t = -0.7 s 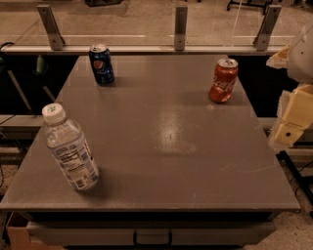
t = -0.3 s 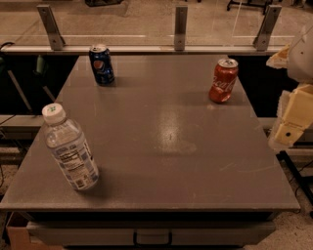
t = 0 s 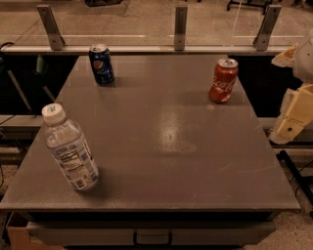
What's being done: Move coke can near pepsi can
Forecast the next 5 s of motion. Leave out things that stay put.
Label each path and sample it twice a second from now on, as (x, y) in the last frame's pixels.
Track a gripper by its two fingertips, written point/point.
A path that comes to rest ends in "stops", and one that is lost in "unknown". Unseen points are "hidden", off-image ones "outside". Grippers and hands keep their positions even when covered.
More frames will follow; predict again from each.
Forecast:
red coke can: (224, 81) (224, 81) (224, 81) (224, 81) (224, 81) (222, 76) (220, 72) (210, 67) (181, 60) (151, 53) (130, 54)
robot gripper: (276, 140)/(273, 62) (268, 124)/(272, 60) (251, 114)/(259, 63) (231, 107)/(241, 65) (215, 98)/(228, 67) (212, 91)/(223, 66) (210, 84)/(218, 66) (198, 77)/(205, 63) (170, 69)/(176, 55) (140, 62)/(147, 48) (119, 63)/(125, 50)

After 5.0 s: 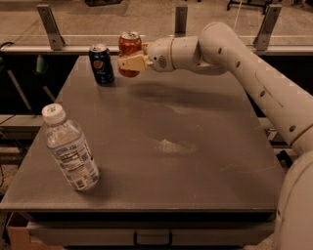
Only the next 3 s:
red coke can: (130, 54) (128, 58) (125, 63) (122, 70) stops
robot gripper: (119, 63)/(125, 50) (117, 66)/(123, 54) (114, 72)/(121, 58) (110, 81)/(120, 59) (118, 84)/(134, 54) (138, 79)/(165, 45) (177, 68)/(215, 26)

